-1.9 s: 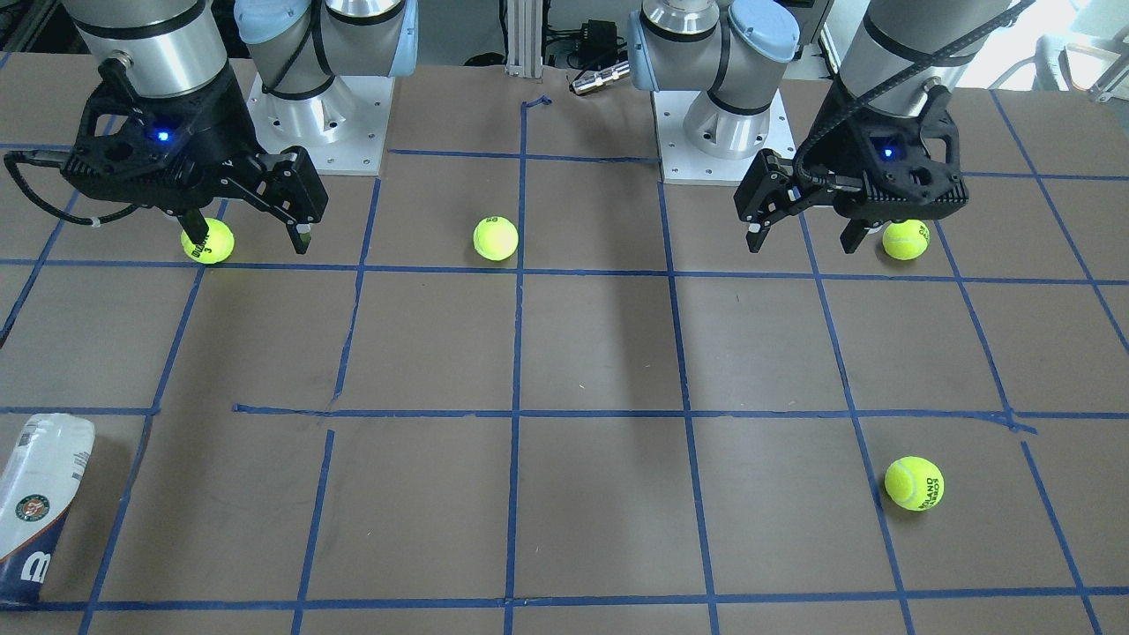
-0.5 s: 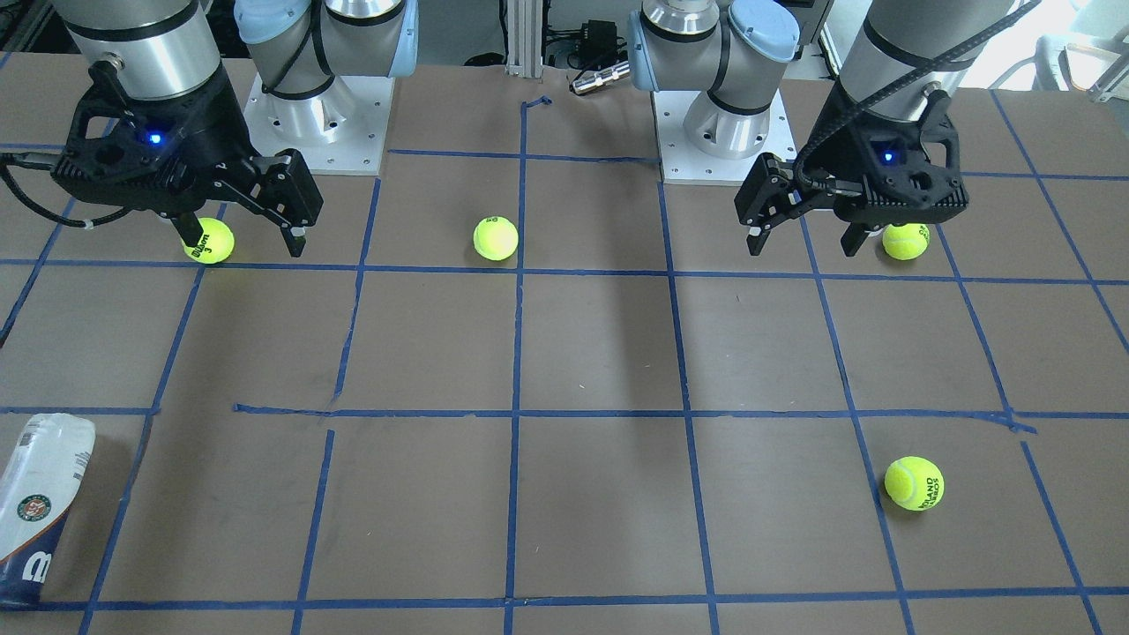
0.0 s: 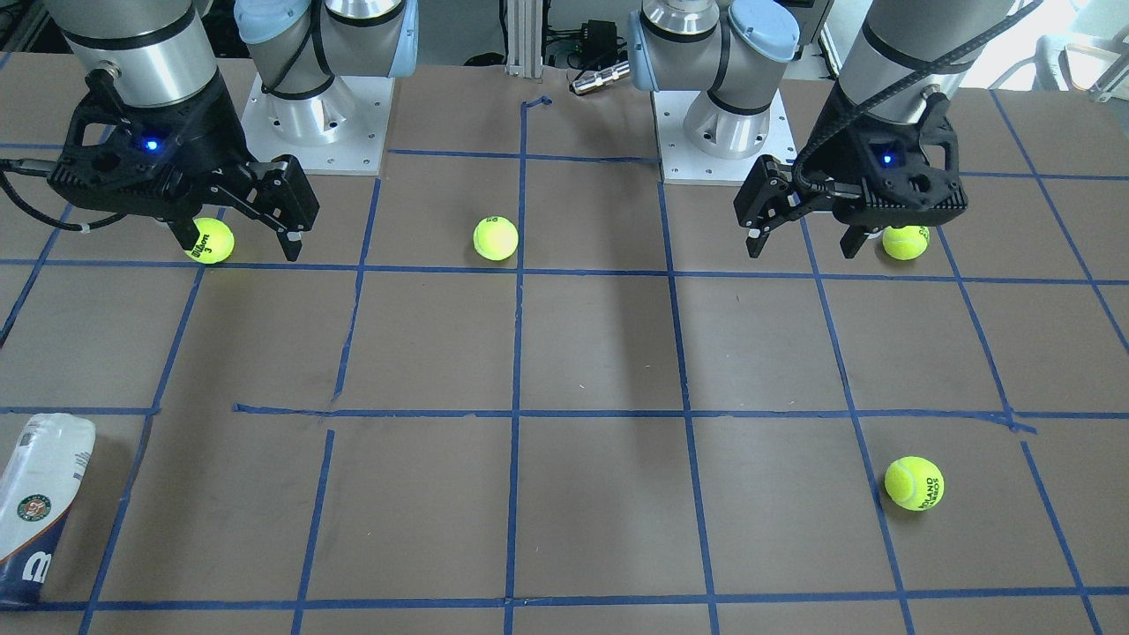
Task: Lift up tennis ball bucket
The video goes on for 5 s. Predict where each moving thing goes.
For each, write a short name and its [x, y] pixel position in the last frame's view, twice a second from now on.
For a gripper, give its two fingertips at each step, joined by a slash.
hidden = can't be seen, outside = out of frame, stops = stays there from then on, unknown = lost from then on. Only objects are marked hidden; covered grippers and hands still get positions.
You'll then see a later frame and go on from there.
white and blue tennis ball can: [39, 506] [39, 506] [39, 506] [39, 506] [39, 506] [39, 506] [41, 507] [42, 508] [82, 511] [128, 515] [173, 518]
robot's left gripper: [840, 252]/[755, 252] [841, 252]/[755, 252] [843, 252]/[757, 253] [842, 255]/[756, 256] [841, 257]/[756, 257] [841, 257]/[756, 258] [842, 258]/[756, 258] [842, 258]/[756, 259] [841, 259]/[756, 259] [846, 259]/[761, 260] [889, 265]/[806, 272]
robot's right gripper: [294, 259]/[200, 249] [300, 277]/[208, 268] [236, 309]/[143, 297] [145, 377]/[50, 371] [76, 435]/outside [63, 485]/outside [74, 500]/outside [83, 499]/[14, 496] [72, 501]/[13, 499] [82, 496]/[24, 497] [193, 496]/[132, 510]

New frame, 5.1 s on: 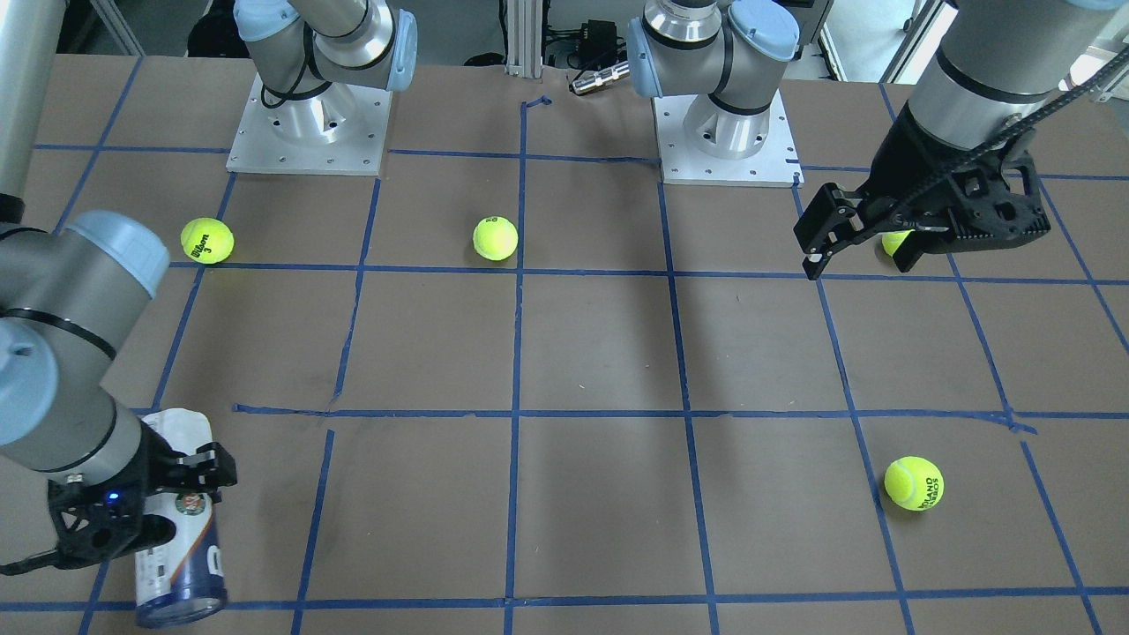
white and blue tennis ball can: [180, 519] [362, 506] [465, 499] [522, 495] [572, 493] [587, 500] [602, 506] [607, 505] stops
robot's left gripper: [894, 266]/[811, 274] [917, 270]/[837, 281] [914, 265]/[836, 276] [917, 272]/[839, 282] [926, 279]/[846, 286] [918, 280]/[838, 285] [910, 281]/[830, 284] [877, 301]/[802, 298] [807, 396]/[745, 387] [749, 457]/[699, 449] [712, 478]/[671, 472]
robot's right gripper: [217, 494]/[157, 511] [385, 477]/[335, 516] [481, 462]/[453, 509] [522, 469]/[519, 520] [559, 478]/[567, 527] [581, 477]/[587, 530] [590, 471]/[599, 535] [567, 462]/[562, 532] [483, 455]/[410, 521] [356, 342]/[255, 376] [321, 290]/[218, 293]

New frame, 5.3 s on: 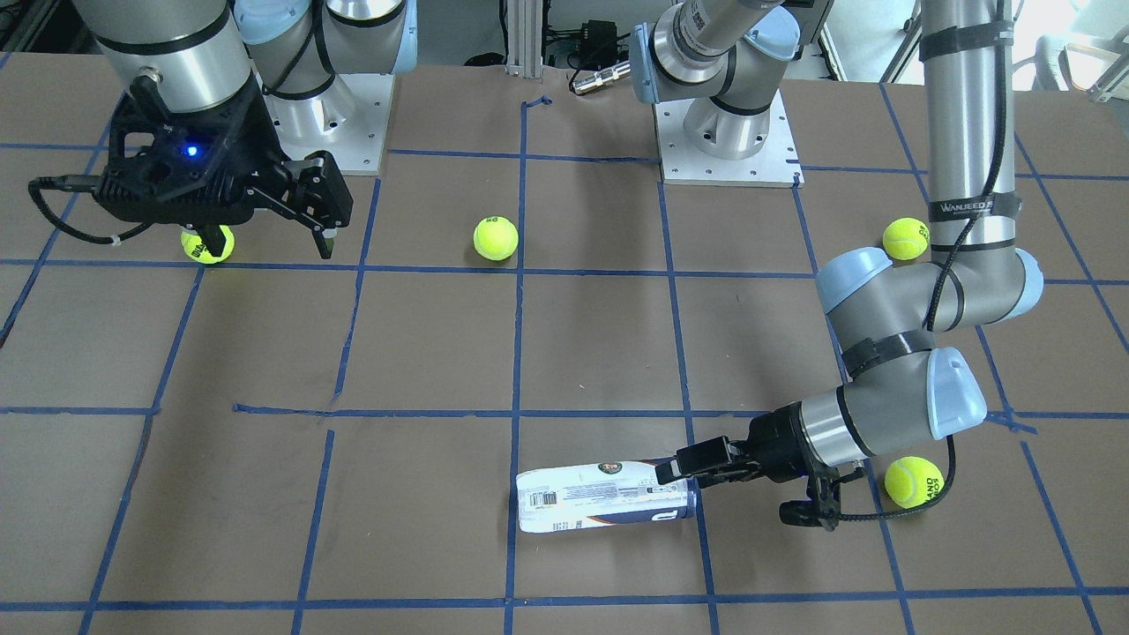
white and blue tennis ball can: [605, 496] [605, 496] [607, 495] [621, 504] [643, 522] [646, 509] [644, 496] [641, 486] [639, 479] stops
robot's left gripper: [695, 480]/[657, 477] [681, 480]/[647, 479] [656, 481]/[641, 481] [652, 497]/[651, 497] [653, 515]/[653, 515] [635, 496]/[635, 496] [620, 475]/[620, 475] [621, 458]/[606, 456] [662, 414]/[582, 409] [721, 329]/[628, 323] [794, 274]/[700, 265]
robot's right gripper: [325, 252]/[226, 250] [325, 219]/[227, 217] [323, 219]/[225, 217] [319, 231]/[219, 229] stops

